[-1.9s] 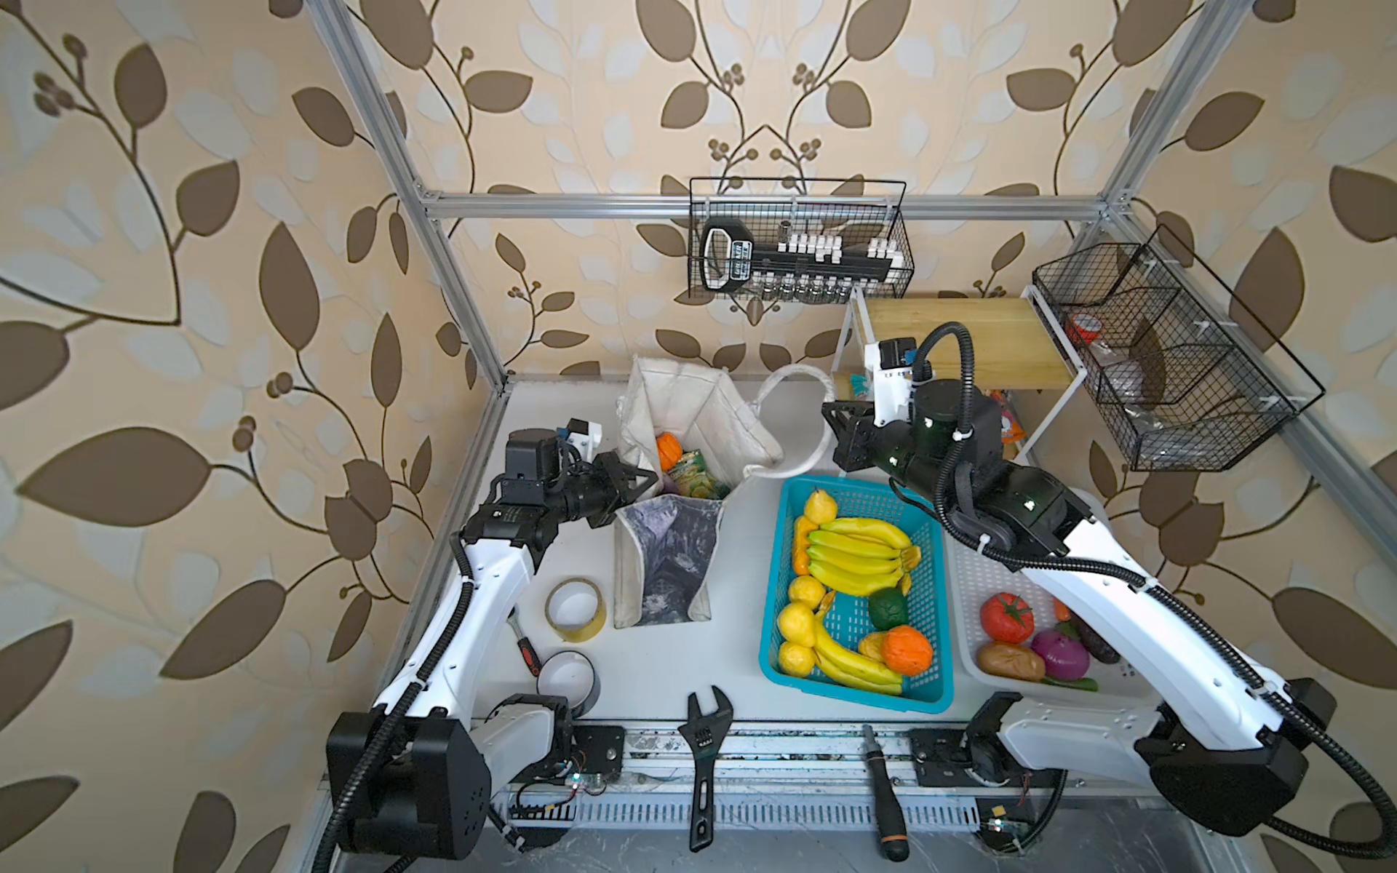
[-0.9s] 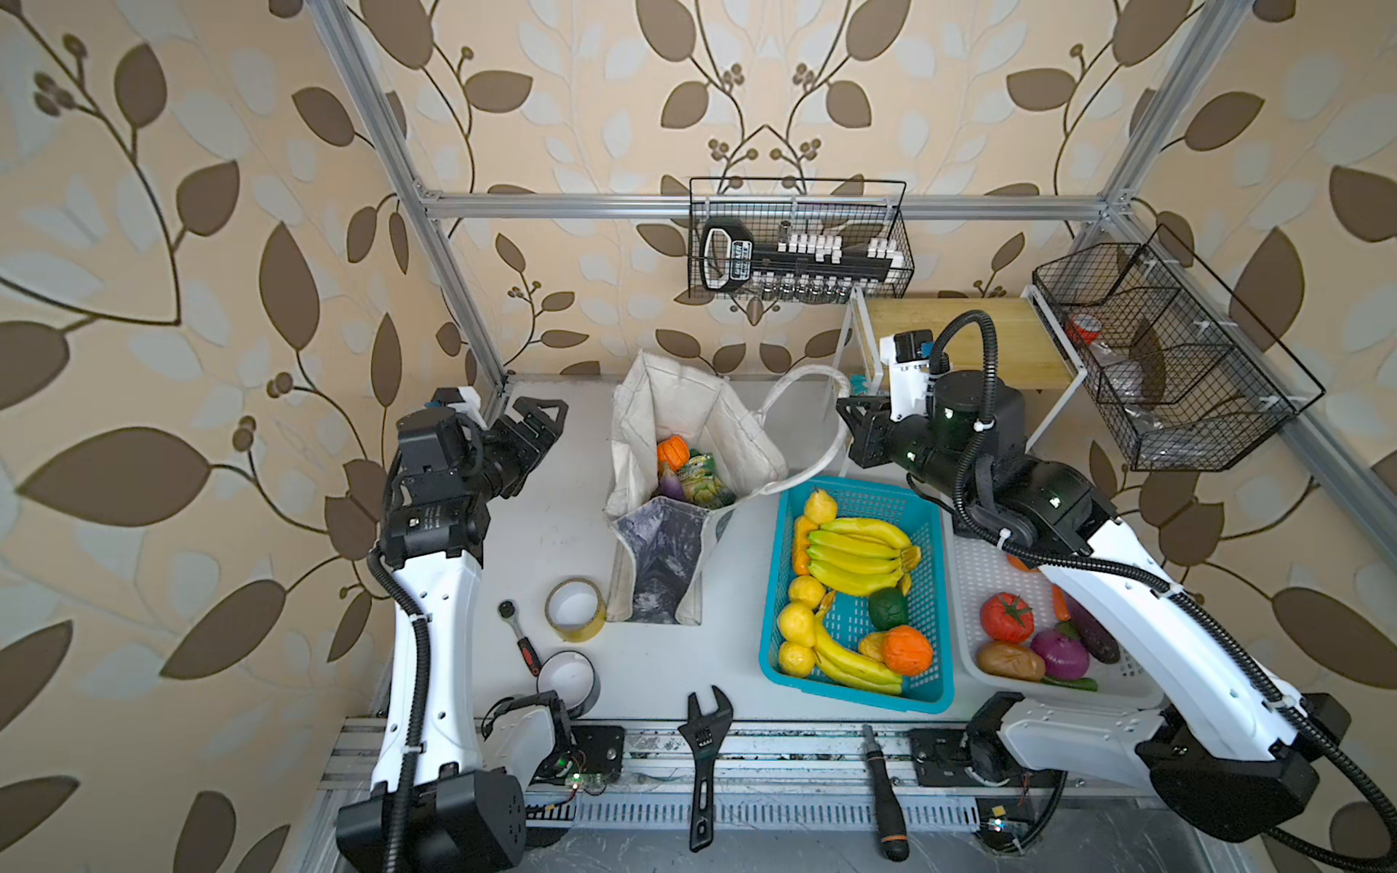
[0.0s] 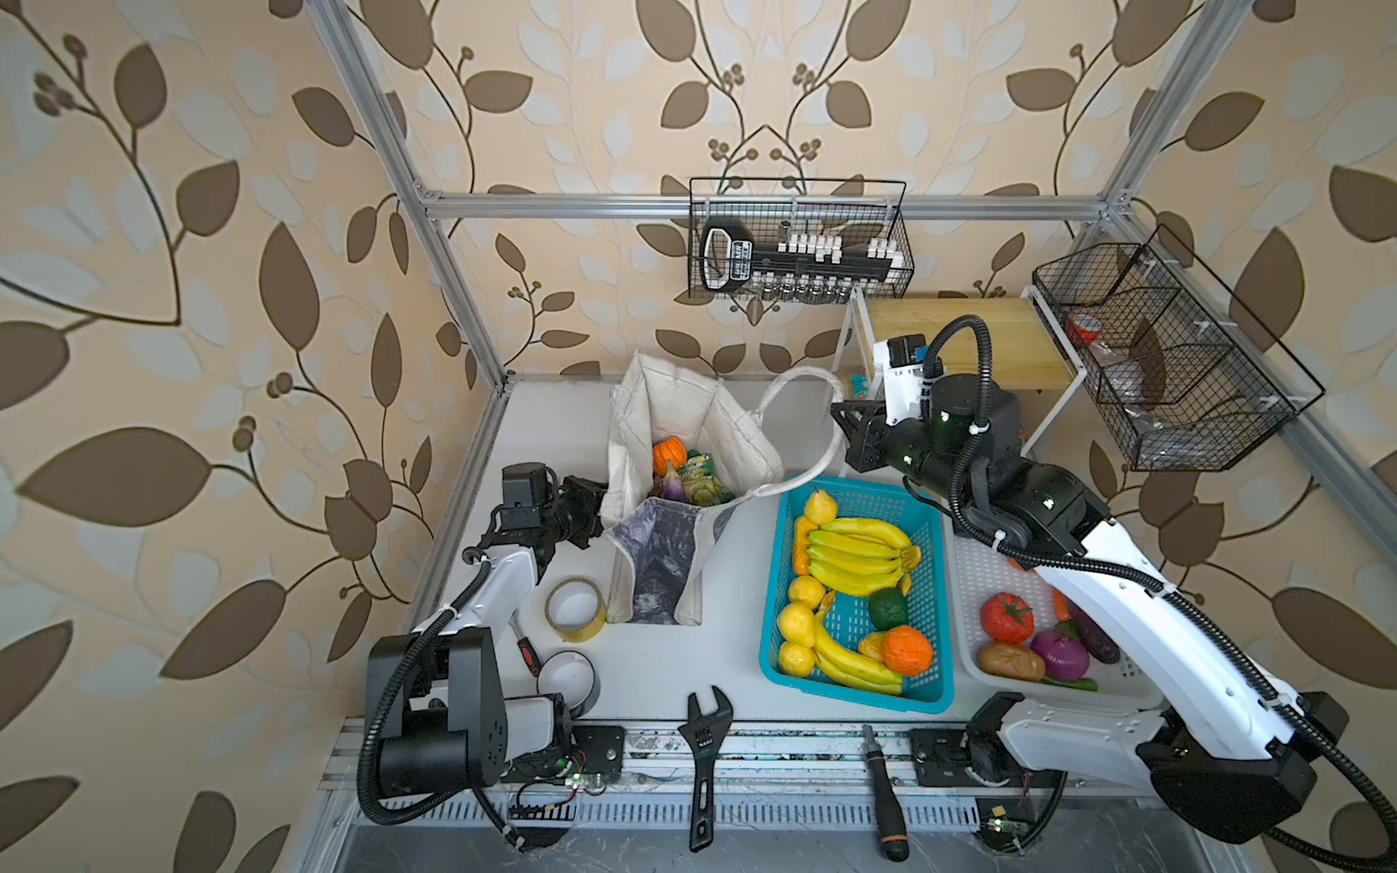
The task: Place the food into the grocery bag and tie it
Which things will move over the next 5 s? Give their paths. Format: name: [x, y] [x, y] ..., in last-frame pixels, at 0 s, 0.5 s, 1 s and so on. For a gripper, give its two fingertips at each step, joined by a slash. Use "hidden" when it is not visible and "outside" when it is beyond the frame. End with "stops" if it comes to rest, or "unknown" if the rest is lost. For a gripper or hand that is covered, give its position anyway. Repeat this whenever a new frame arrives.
left gripper: [613, 489]/[609, 519] [554, 421]/[563, 428] [615, 410]/[616, 418] [652, 408]/[650, 426] [671, 412]/[671, 439] [688, 419]/[688, 447] [637, 386]/[637, 417] [663, 399]/[659, 417] [662, 408]/[659, 421] [659, 409]/[657, 420] [652, 405]/[650, 415]
right gripper: [830, 404]/[832, 412] [819, 402]/[821, 410] [694, 419]/[696, 427] [633, 415]/[635, 426] [638, 412]/[640, 424] [653, 430]/[655, 441] [653, 426]/[655, 436] [648, 432]/[650, 443] [648, 432]/[650, 443] [660, 435]/[663, 446] [702, 446]/[708, 456]

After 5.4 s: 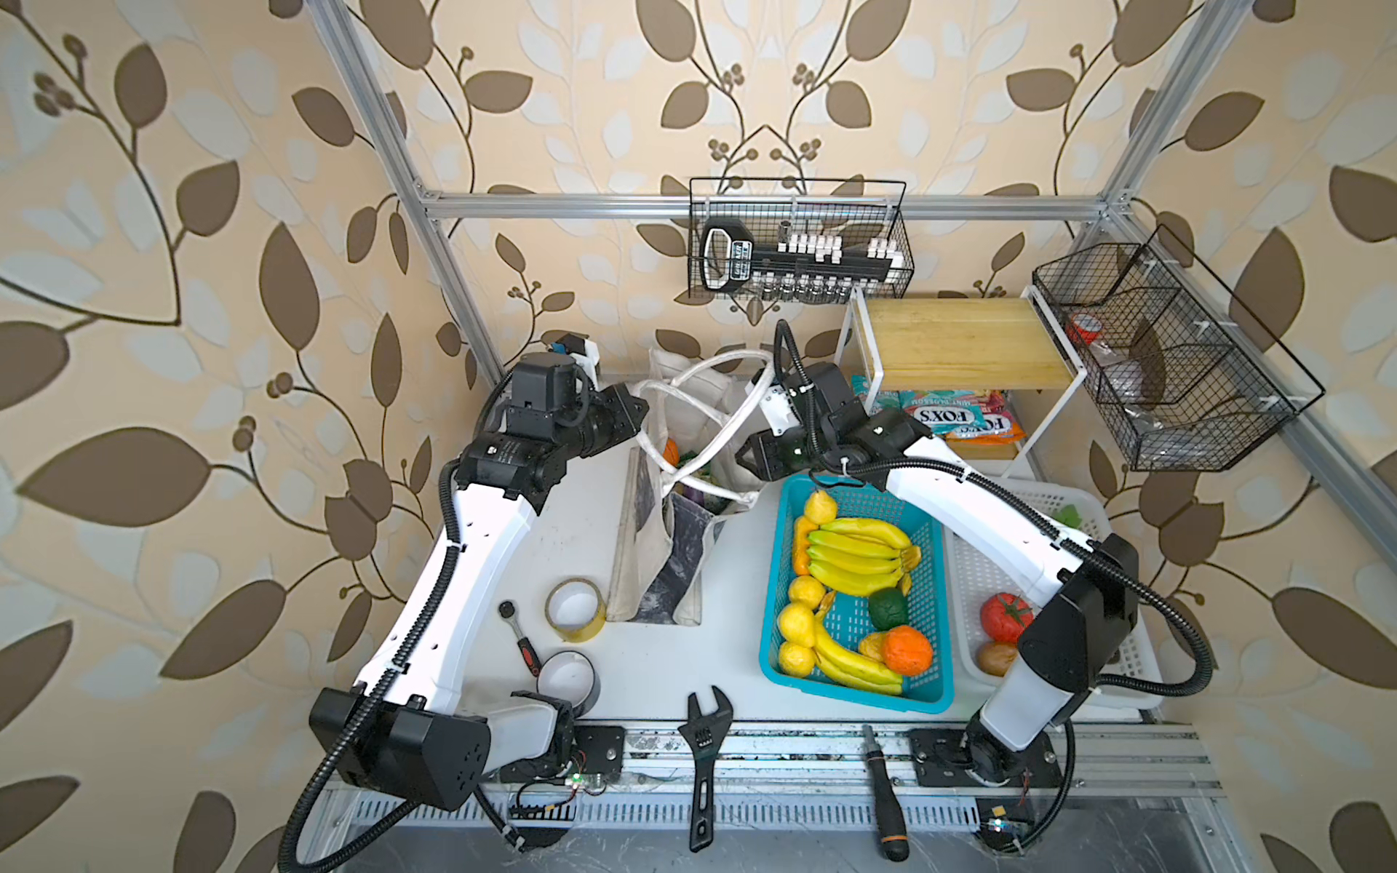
left gripper: [646, 402]/[644, 410] [633, 408]/[633, 417] [629, 410]/[629, 419] [635, 412]/[633, 421] [635, 410]/[633, 419] [652, 407]/[649, 416] [680, 402]/[677, 411] [689, 411]/[687, 420] [686, 416]/[684, 425] [685, 415]/[683, 424] [668, 401]/[652, 429]
right gripper: [736, 454]/[744, 465] [775, 467]/[786, 485] [792, 469]/[808, 491] [749, 428]/[781, 456] [744, 450]/[764, 467] [738, 440]/[740, 449] [696, 437]/[698, 446] [680, 440]/[684, 455] [720, 424]/[751, 458] [670, 459]/[688, 483] [663, 453]/[671, 466]

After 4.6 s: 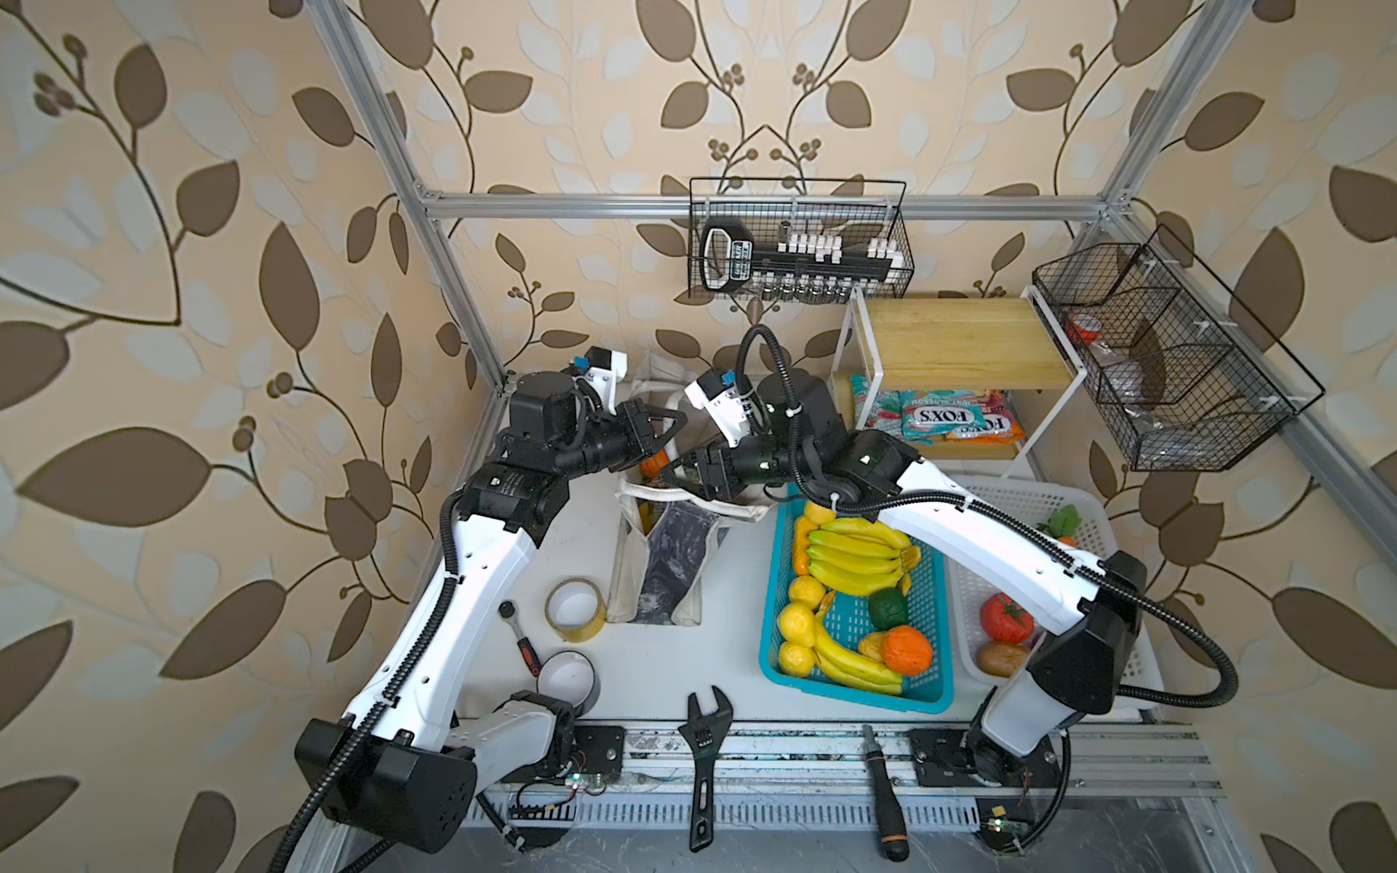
left gripper: [685, 415]/[683, 423] [665, 399]/[647, 430] [656, 400]/[650, 439] [679, 418]/[679, 449] [705, 436]/[705, 460] [723, 444]/[723, 464] [732, 445]/[732, 463] [737, 439]/[735, 451] [726, 440]/[724, 449] [714, 415]/[710, 425] [726, 441]/[718, 454]
right gripper: [661, 465]/[677, 487] [663, 451]/[670, 463] [662, 443]/[666, 451] [661, 441]/[666, 450] [661, 446]/[666, 454] [669, 449]/[674, 458] [693, 448]/[698, 458] [749, 459]/[752, 468] [766, 480]/[768, 489] [750, 478]/[752, 487] [741, 476]/[743, 485]

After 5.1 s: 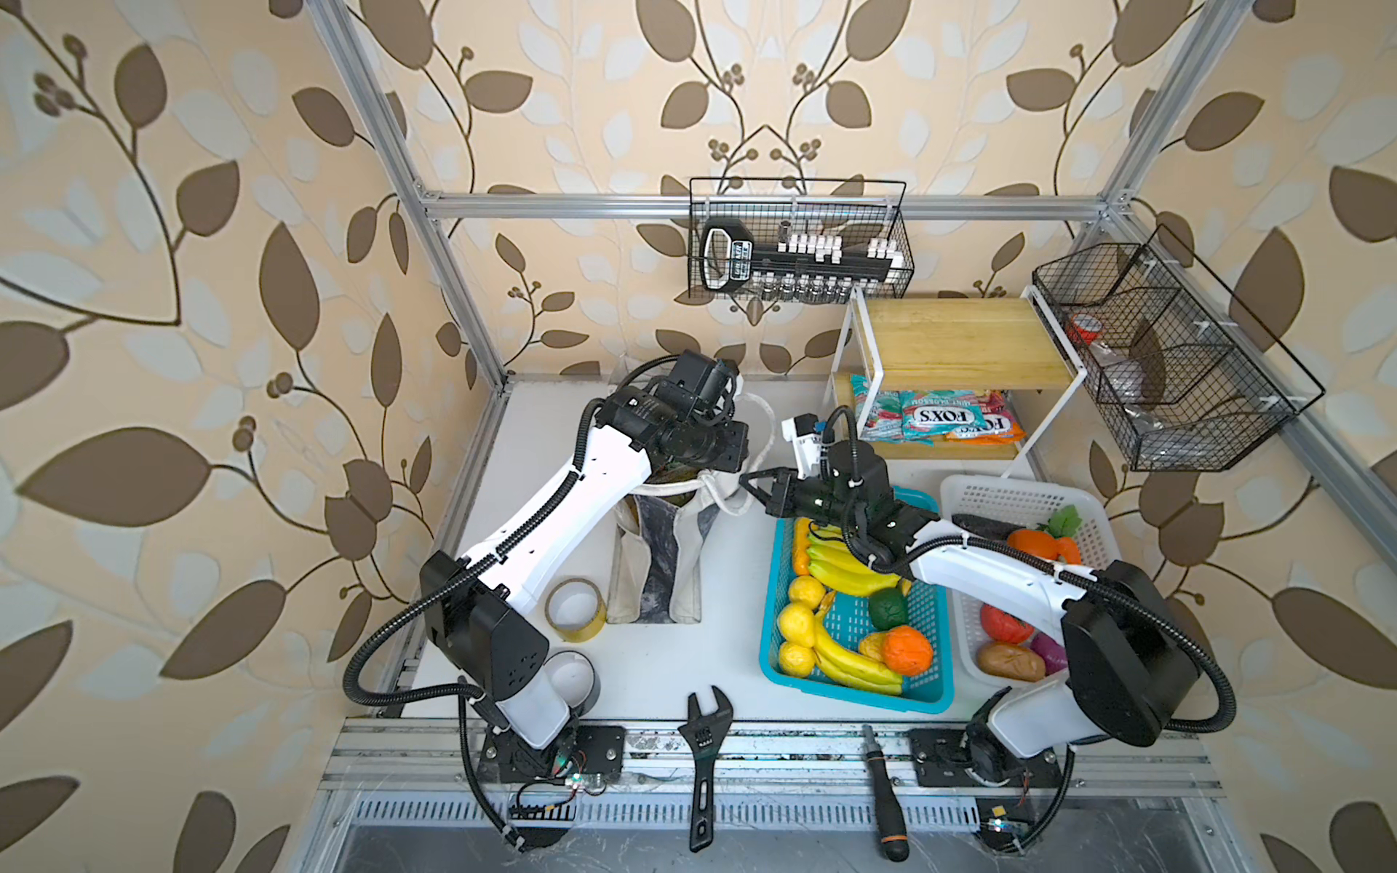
white canvas tote bag: [672, 489] [670, 489] [665, 489] [661, 485] [659, 486] [665, 491] [675, 499] [682, 510] stops
left gripper: [731, 454]/[723, 467] [733, 461]/[723, 471] [727, 440]/[722, 451] [727, 409]/[725, 422] [704, 392]/[702, 403] [657, 404]/[654, 413] [634, 425]/[632, 434] [629, 449]/[627, 458] [628, 464]/[626, 474] [627, 474]/[625, 485] [626, 485]/[624, 495]
right gripper: [740, 476]/[742, 485] [736, 474]/[738, 482] [744, 458]/[747, 467] [733, 404]/[735, 413] [724, 406]/[726, 414] [756, 433]/[758, 442] [788, 443]/[791, 452] [804, 450]/[806, 459] [797, 457]/[800, 466] [786, 464]/[789, 473] [775, 471]/[779, 480]

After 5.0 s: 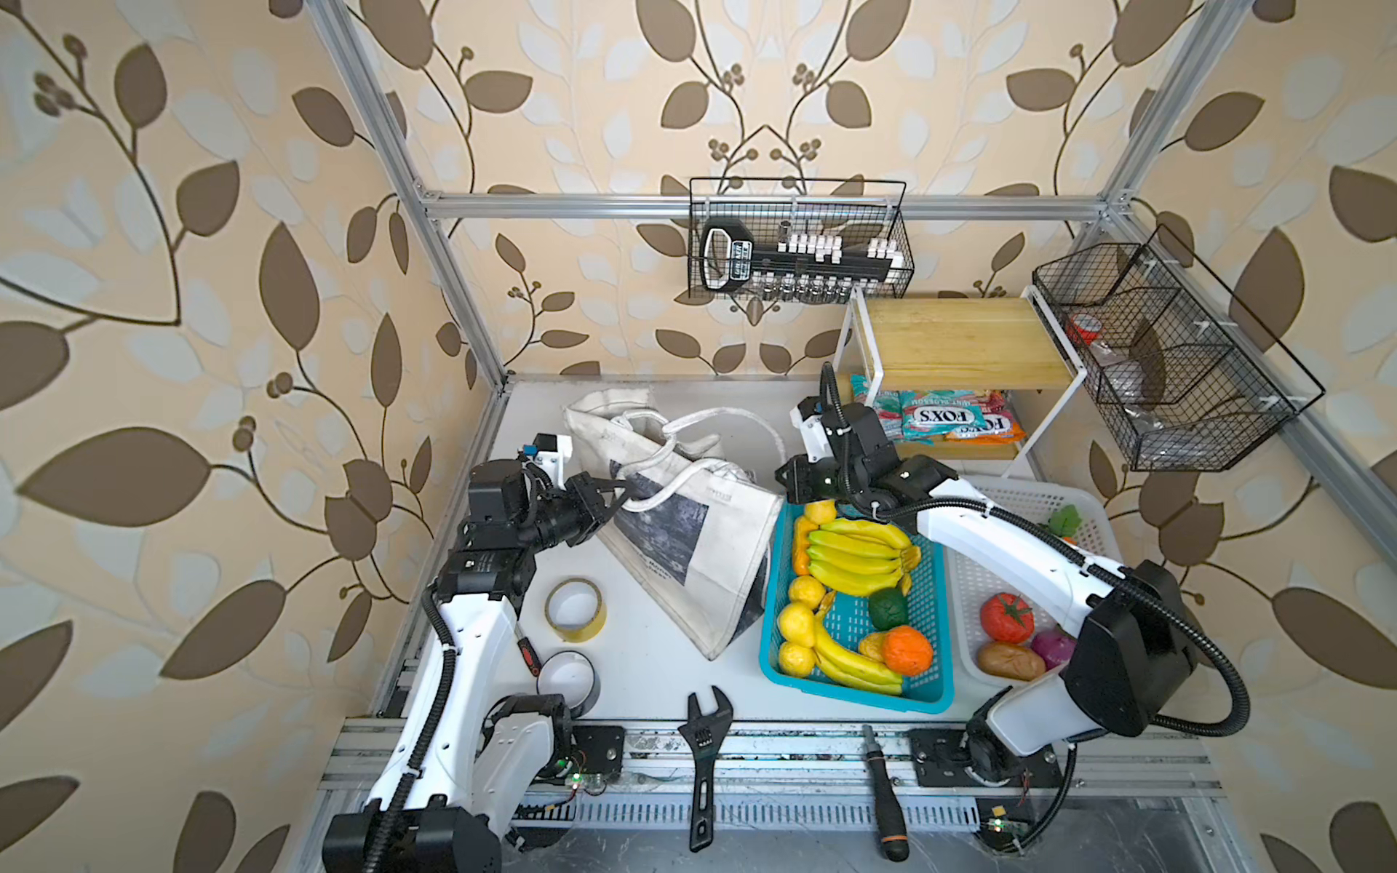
left gripper: [626, 485]/[624, 495] [601, 467]/[618, 475] [576, 450]/[612, 454] [555, 457]/[593, 471] [537, 480]/[565, 515] [569, 503]/[591, 541] [595, 508]/[607, 546] [601, 507]/[610, 544] [603, 506]/[612, 543] [609, 505]/[616, 542] [616, 504]/[620, 539]
right gripper: [775, 471]/[779, 480] [782, 451]/[795, 473] [789, 431]/[810, 466] [841, 444]/[856, 484] [923, 478]/[923, 519] [932, 503]/[925, 541] [929, 505]/[920, 543] [927, 497]/[918, 537] stops

